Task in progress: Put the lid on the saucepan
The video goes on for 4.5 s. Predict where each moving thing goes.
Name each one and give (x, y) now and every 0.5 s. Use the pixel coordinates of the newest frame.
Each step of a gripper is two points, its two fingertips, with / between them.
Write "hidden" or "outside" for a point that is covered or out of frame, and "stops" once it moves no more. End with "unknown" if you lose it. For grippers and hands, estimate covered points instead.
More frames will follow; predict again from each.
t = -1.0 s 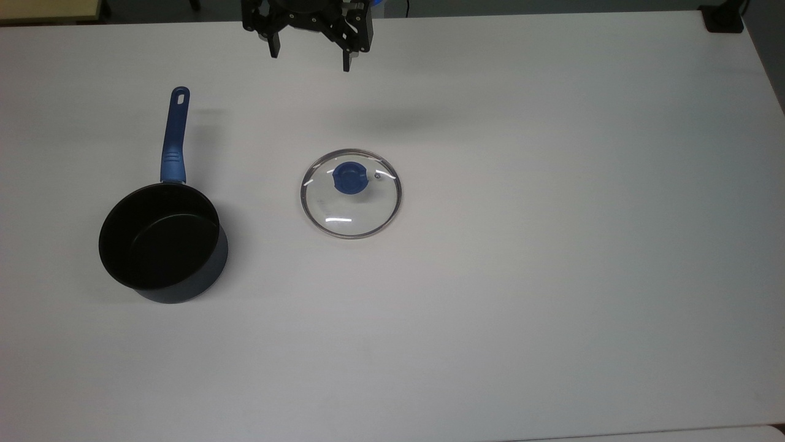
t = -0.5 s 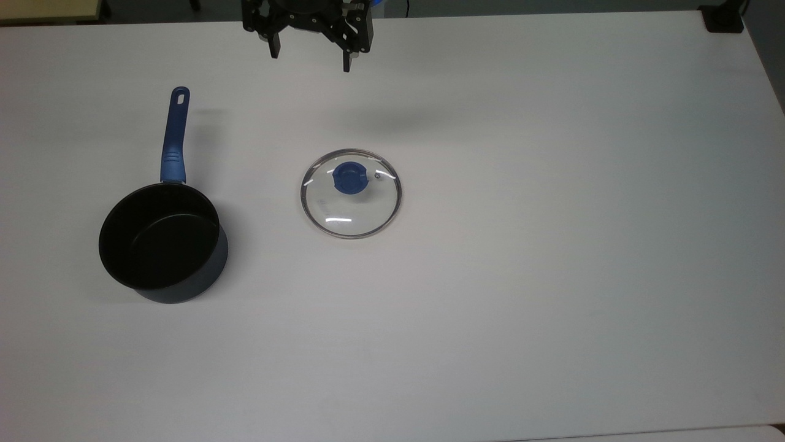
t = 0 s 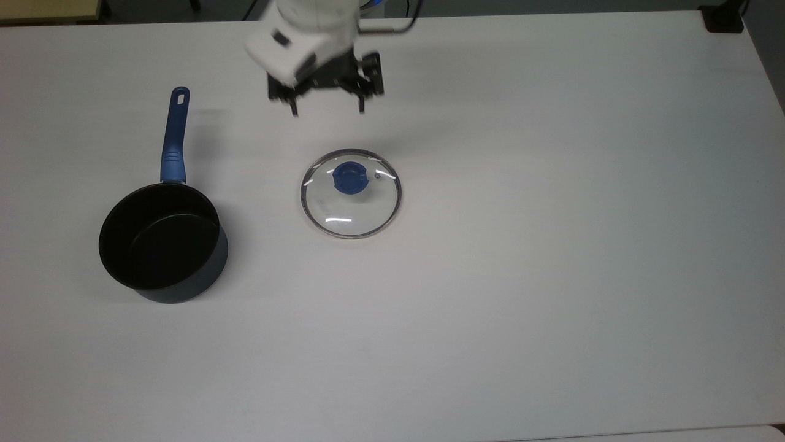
glass lid with blue knob: (351, 193) (351, 193) (351, 193) (352, 193) (347, 195) (270, 201) (157, 211) (149, 226) (162, 236) (163, 236)
black two-finger gripper: (296, 115)/(362, 113) (334, 172)/(391, 171) (330, 182)/(384, 180) (325, 185)/(376, 180) (324, 186)/(366, 182) (248, 184)/(290, 184) (130, 187)/(178, 189) (119, 208)/(165, 203) (135, 212)/(188, 208) (182, 168)/(255, 179)

